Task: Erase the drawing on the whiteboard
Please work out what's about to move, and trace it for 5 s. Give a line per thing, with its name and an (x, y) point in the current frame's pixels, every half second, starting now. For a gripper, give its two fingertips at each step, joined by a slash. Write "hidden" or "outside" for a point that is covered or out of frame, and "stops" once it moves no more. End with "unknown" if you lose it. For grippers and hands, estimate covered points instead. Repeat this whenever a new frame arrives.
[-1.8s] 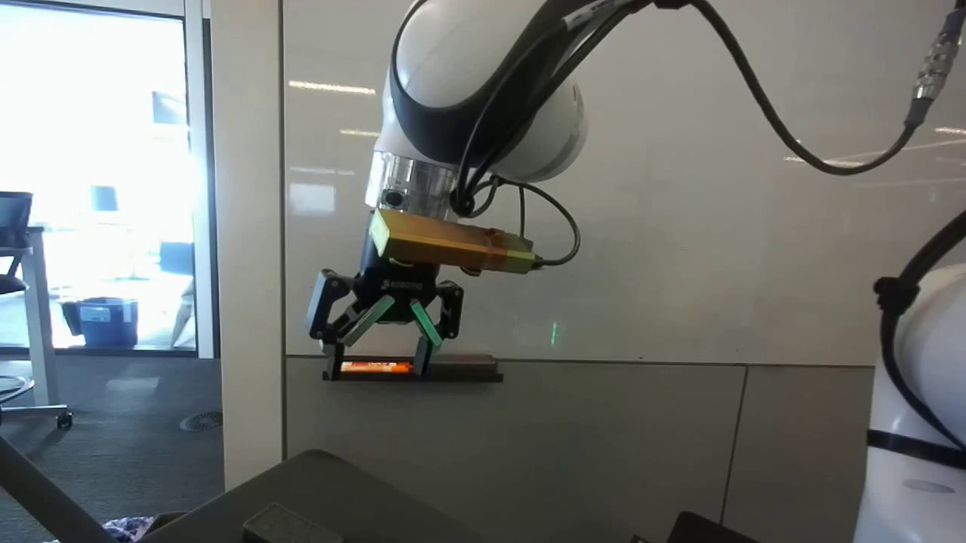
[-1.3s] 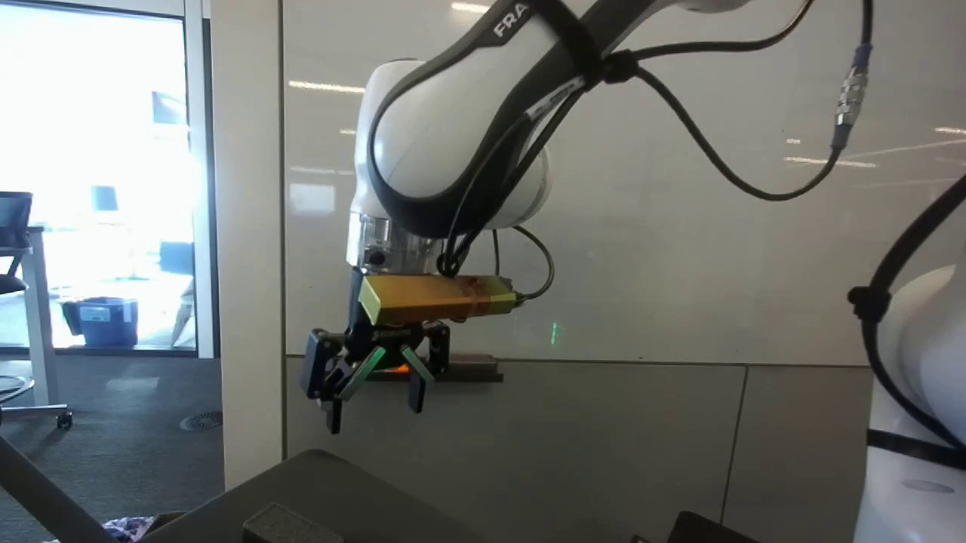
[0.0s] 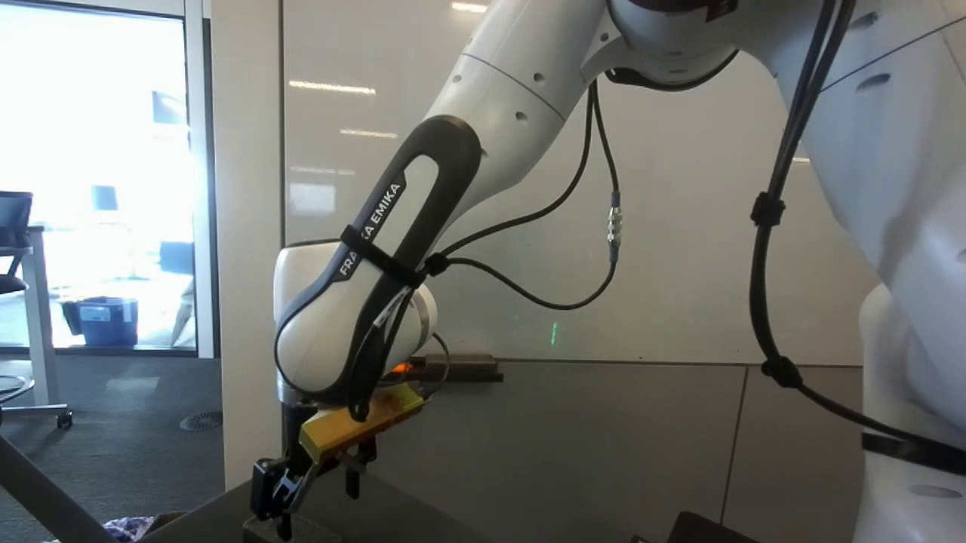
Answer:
dark gray whiteboard eraser: (293, 534) (293, 534) (293, 534) (301, 507) (320, 451) (338, 394) (359, 307) (376, 255) (385, 236) (393, 242) hidden
gripper: (351, 495)/(288, 534) (341, 498)/(280, 537) (331, 505)/outside (323, 534)/outside (317, 502)/(281, 529) (345, 394)/(313, 412) (366, 295)/(335, 307) (390, 248)/(359, 252) (390, 232)/(360, 230) (404, 243)/(376, 235) (418, 275)/(391, 265)

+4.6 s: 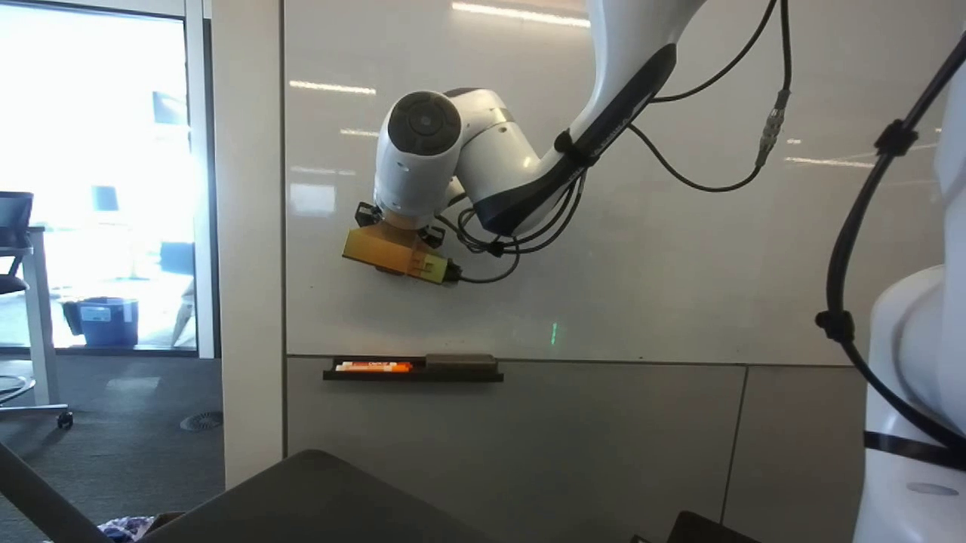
gripper: (409, 250)/(381, 242) (415, 275)/(389, 265) (367, 238)/(338, 226) (361, 244)/(333, 233) (388, 254)/(361, 242) (411, 273)/(384, 262) (410, 271)/(383, 261) (387, 253)/(359, 244) (371, 244)/(342, 234) (384, 246)/(356, 235) (422, 262)/(396, 251)

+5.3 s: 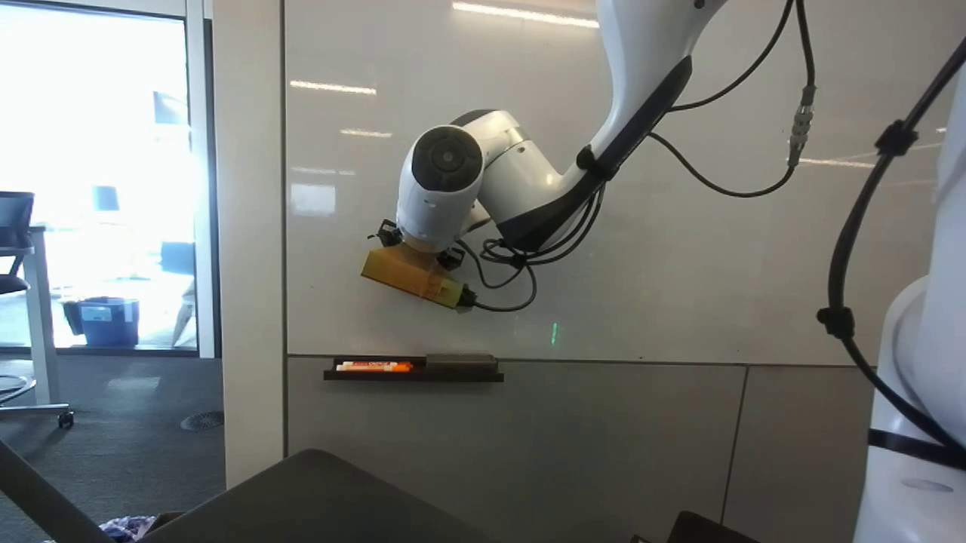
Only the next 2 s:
dark gray whiteboard eraser: hidden hidden hidden (343, 287) (338, 337)
gripper: (429, 267)/(402, 257) (412, 270)/(385, 261) (359, 268)/(329, 261) (352, 280)/(324, 270) (352, 321)/(323, 304)

